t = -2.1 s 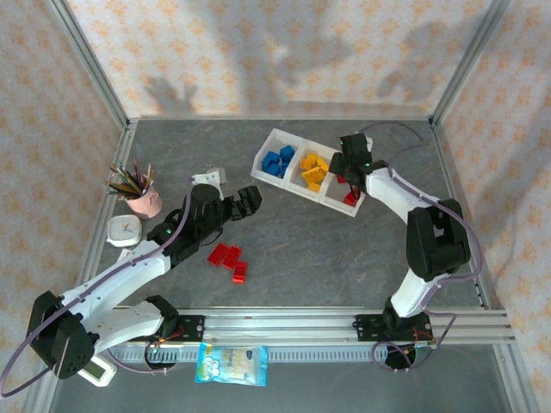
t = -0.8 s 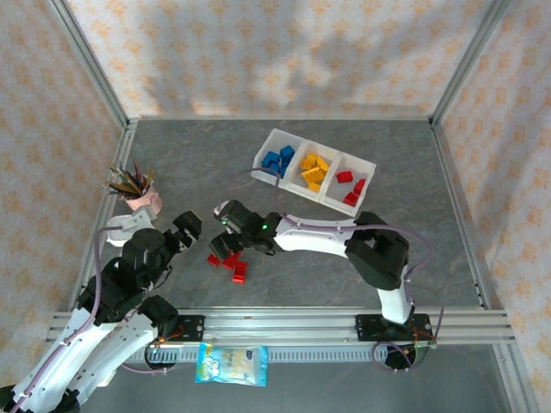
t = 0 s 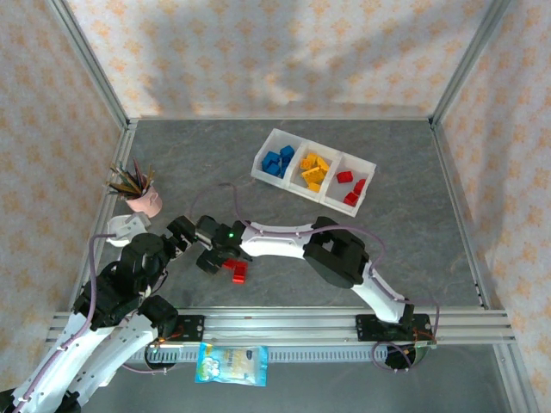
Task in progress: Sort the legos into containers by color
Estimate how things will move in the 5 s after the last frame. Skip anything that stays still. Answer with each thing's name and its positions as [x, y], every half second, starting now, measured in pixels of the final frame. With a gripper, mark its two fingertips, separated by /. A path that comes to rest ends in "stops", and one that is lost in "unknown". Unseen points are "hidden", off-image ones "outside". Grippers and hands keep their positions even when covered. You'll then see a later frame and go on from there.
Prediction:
robot's left gripper: [162, 239]/[186, 220] [162, 239]/[186, 220] [170, 227]/[195, 210] [216, 202]/[242, 193] [229, 194]/[254, 187] [214, 192]/[239, 184] [186, 212]/[211, 200] [173, 227]/[197, 211] [172, 229]/[196, 213] [173, 230]/[197, 214] [183, 223]/[209, 208]
robot's right gripper: [207, 263]/[223, 242] [209, 258]/[220, 243] [230, 218]/[245, 208] [325, 170]/[343, 172] [342, 163]/[364, 169] [305, 167]/[333, 168] [243, 232]/[268, 216] [229, 268]/[250, 246] [225, 266]/[243, 245] [225, 261]/[238, 247] [246, 224]/[263, 215]

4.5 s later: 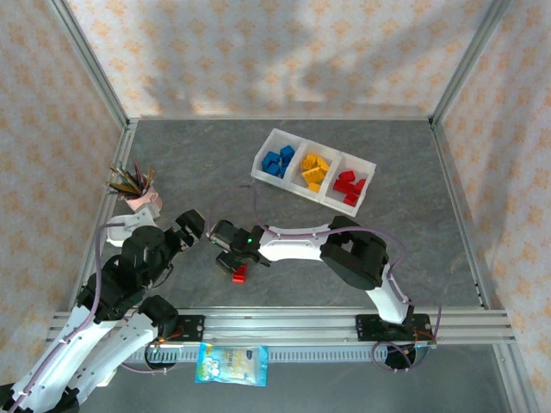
robot's left gripper: [173, 230]/[197, 214] [183, 223]/[208, 208] [222, 201]/[248, 192] [237, 194]/[264, 187] [219, 193]/[245, 185] [182, 219]/[206, 205] [158, 241]/[181, 222] [157, 243]/[180, 224] [157, 244]/[180, 224] [161, 243]/[185, 224] [187, 227]/[212, 213]
robot's right gripper: [225, 261]/[238, 247] [245, 226]/[262, 217] [321, 173]/[340, 175] [340, 169]/[364, 175] [315, 163]/[343, 167] [260, 217]/[290, 213] [238, 272]/[268, 263] [228, 275]/[256, 265] [235, 271]/[249, 266] [238, 269]/[244, 266] [282, 217]/[289, 216]

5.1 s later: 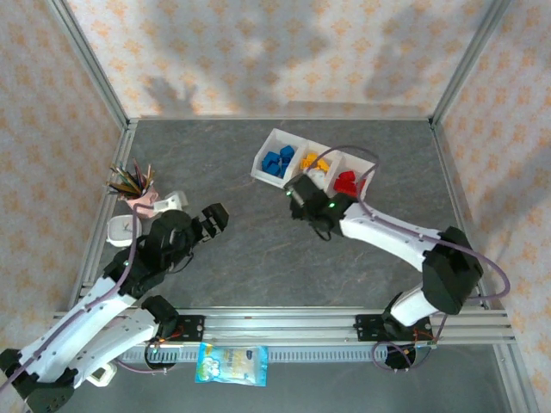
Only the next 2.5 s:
robot's left gripper: [196, 222]/[221, 209] [230, 206]/[255, 196] [237, 196]/[263, 188] [165, 176]/[196, 164] [145, 209]/[175, 199] [156, 195]/[186, 189]
robot's right gripper: [299, 203]/[306, 204] [350, 176]/[356, 178] [345, 164]/[365, 170] [393, 168]/[420, 187] [384, 193]/[411, 207] [375, 188]/[404, 196]

